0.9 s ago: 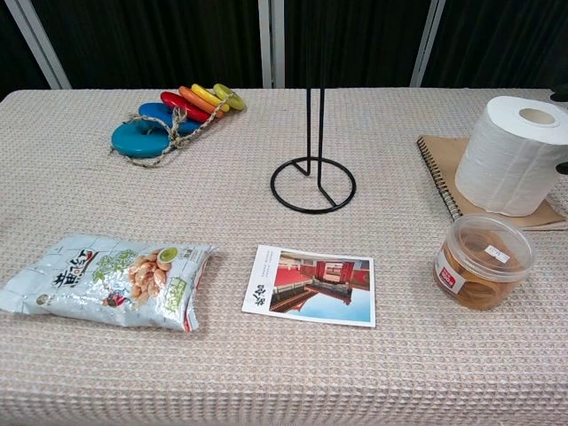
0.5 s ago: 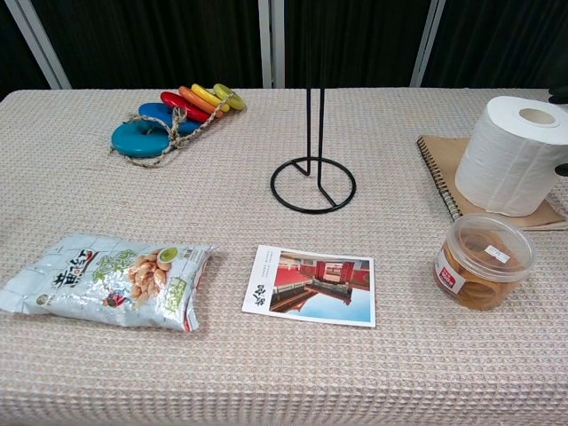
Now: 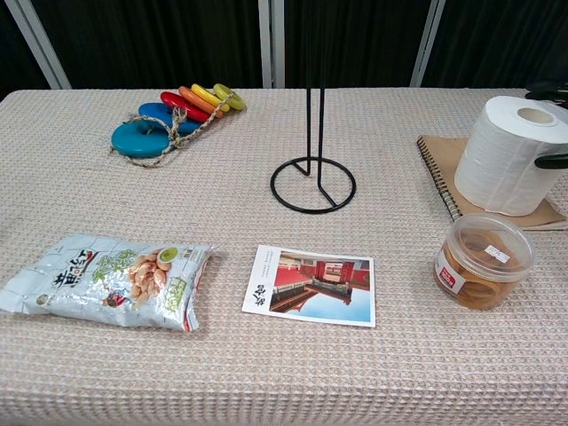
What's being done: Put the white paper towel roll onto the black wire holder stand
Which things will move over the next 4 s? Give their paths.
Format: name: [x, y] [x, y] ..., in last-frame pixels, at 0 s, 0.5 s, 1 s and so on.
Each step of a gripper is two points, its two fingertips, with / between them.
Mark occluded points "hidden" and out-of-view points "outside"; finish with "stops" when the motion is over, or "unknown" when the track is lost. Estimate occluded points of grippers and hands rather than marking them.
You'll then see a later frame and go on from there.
white paper towel roll: [513, 156] [510, 160] [513, 46] hidden hidden [311, 0] [303, 3] [306, 19] [320, 124]
black robot gripper: [527, 96]/[536, 162] [514, 103]/[532, 161] outside outside outside outside outside outside outside

